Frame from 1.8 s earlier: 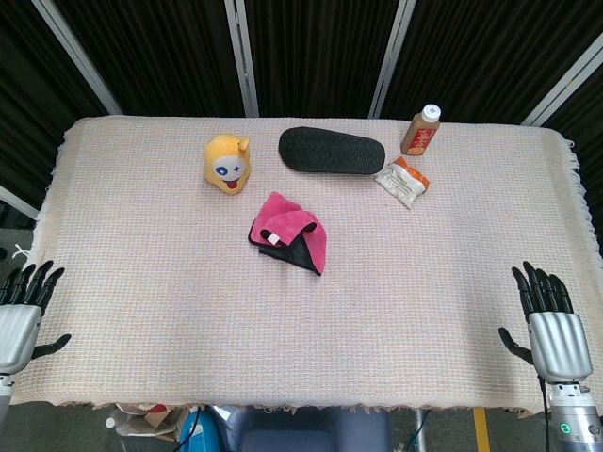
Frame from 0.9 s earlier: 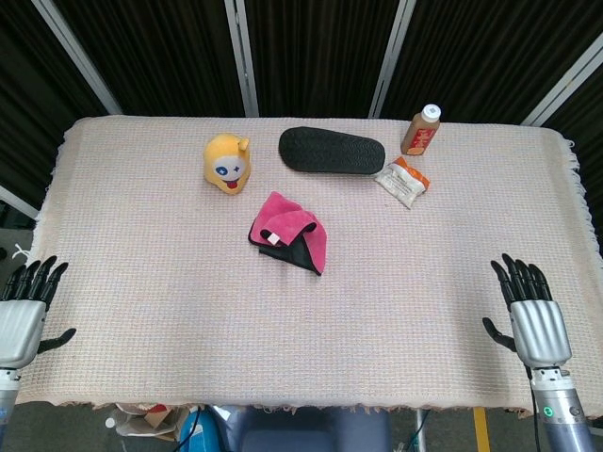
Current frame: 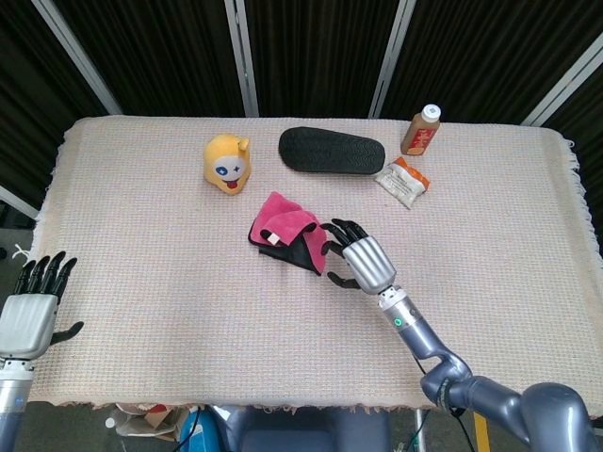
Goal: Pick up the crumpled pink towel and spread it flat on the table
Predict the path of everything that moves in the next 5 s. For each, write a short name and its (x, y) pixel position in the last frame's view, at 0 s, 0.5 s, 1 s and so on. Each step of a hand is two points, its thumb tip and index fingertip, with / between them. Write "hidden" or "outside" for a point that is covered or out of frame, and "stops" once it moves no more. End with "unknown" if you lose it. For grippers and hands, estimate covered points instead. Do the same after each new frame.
pink and black towel: (289, 234) (289, 234) (289, 234) (289, 234) (289, 234) (289, 234) (289, 234) (290, 233) (294, 228) (304, 218) (312, 213)
left robot hand: (83, 324)/(76, 259) (83, 326)/(76, 261) (88, 327)/(83, 263) (88, 327)/(83, 262) (88, 327)/(83, 263) (90, 328)/(86, 263) (94, 329)/(90, 264) (100, 327)/(96, 263) (125, 312)/(122, 247) (150, 299)/(149, 234) (191, 271)/(186, 205)
right robot hand: (329, 274)/(323, 253) (306, 266)/(304, 242) (294, 270)/(296, 249) (291, 266)/(291, 251) (290, 265)/(290, 253) (293, 263)/(292, 256) (298, 250)/(296, 242) (305, 226)/(302, 218) (309, 196)/(307, 186) (328, 171)/(325, 162) (335, 163)/(332, 153)

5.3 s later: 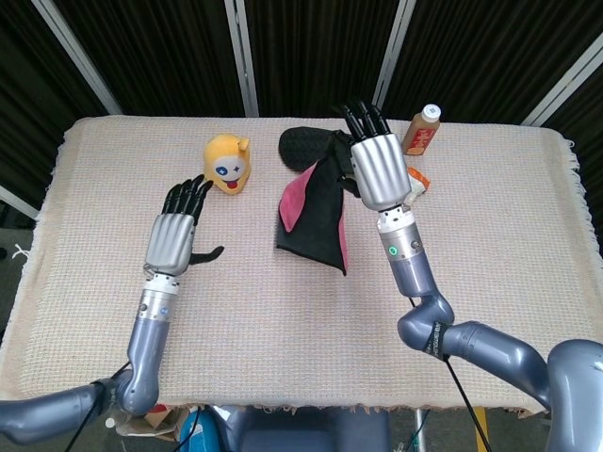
left robot hand: (222, 248)/(212, 182) (262, 238)/(252, 173) (280, 240)/(270, 176) (293, 241)/(285, 179) (296, 240)/(287, 181) (279, 225)/(267, 167) (267, 218)/(260, 189) (265, 214)/(260, 203) (267, 211)/(265, 204) (270, 210)/(270, 201) (266, 205)/(266, 199)
right robot hand: (334, 164)/(331, 153) (333, 170)/(328, 161) (327, 174)/(323, 163) (324, 178)/(319, 167) (326, 179)/(321, 167) (330, 179)/(326, 167) (331, 179)/(327, 167) (334, 179)/(330, 166) (336, 178)/(333, 166) (340, 178)/(336, 166) (346, 179)/(343, 167)

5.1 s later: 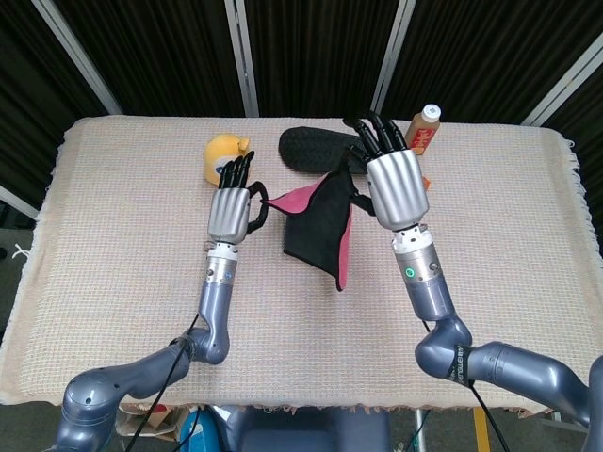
pink and black towel: (318, 220) (322, 213) (316, 201) (319, 196) (326, 202) (318, 231) (310, 252) (308, 259) (308, 266) (308, 273) (306, 275)
left robot hand: (266, 204)/(266, 199) (258, 182)/(259, 175) (240, 164)/(239, 154) (256, 160)/(257, 153) (270, 178)/(272, 171) (263, 227)/(264, 221) (265, 261)/(268, 253) (264, 277)/(268, 270) (259, 290)/(262, 283) (255, 303)/(258, 298) (245, 304)/(248, 299)
right robot hand: (348, 179)/(344, 168) (376, 176)/(374, 167) (386, 170)/(385, 162) (391, 158)/(390, 151) (389, 172)/(388, 166) (380, 220)/(380, 214) (372, 251)/(371, 245) (369, 270)/(368, 263) (365, 284)/(365, 278) (364, 299)/(364, 292) (355, 308)/(355, 301)

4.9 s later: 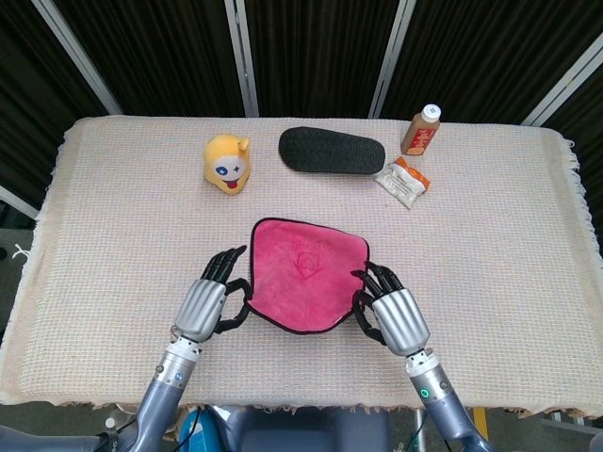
pink and black towel: (306, 275) (304, 276) (302, 281) (301, 285) stops
left robot hand: (247, 304)/(250, 299) (239, 306)/(242, 300) (236, 320)/(240, 291) (228, 326)/(236, 271) (215, 320)/(224, 259) (190, 316)/(206, 273) (201, 296)/(223, 262) (222, 274)/(245, 242) (236, 274)/(260, 243) stops
right robot hand: (356, 307)/(356, 300) (348, 310)/(348, 304) (341, 320)/(336, 298) (347, 327)/(334, 279) (366, 330)/(351, 272) (390, 334)/(380, 277) (401, 325)/(393, 267) (411, 312)/(406, 254) (420, 308)/(416, 249) stops

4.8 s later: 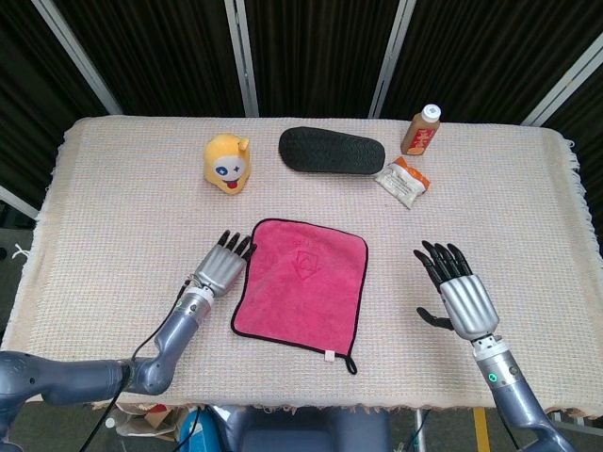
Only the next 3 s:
left robot hand: (233, 274)/(256, 246) (233, 273)/(256, 244) (241, 276)/(266, 247) (239, 276)/(264, 247) (232, 274)/(257, 244) (223, 272)/(240, 220) (154, 303)/(150, 241)
right robot hand: (418, 309)/(415, 251) (416, 308)/(414, 250) (419, 307)/(417, 250) (418, 308)/(416, 252) (415, 310)/(413, 253) (433, 308)/(435, 251) (466, 319)/(475, 261)

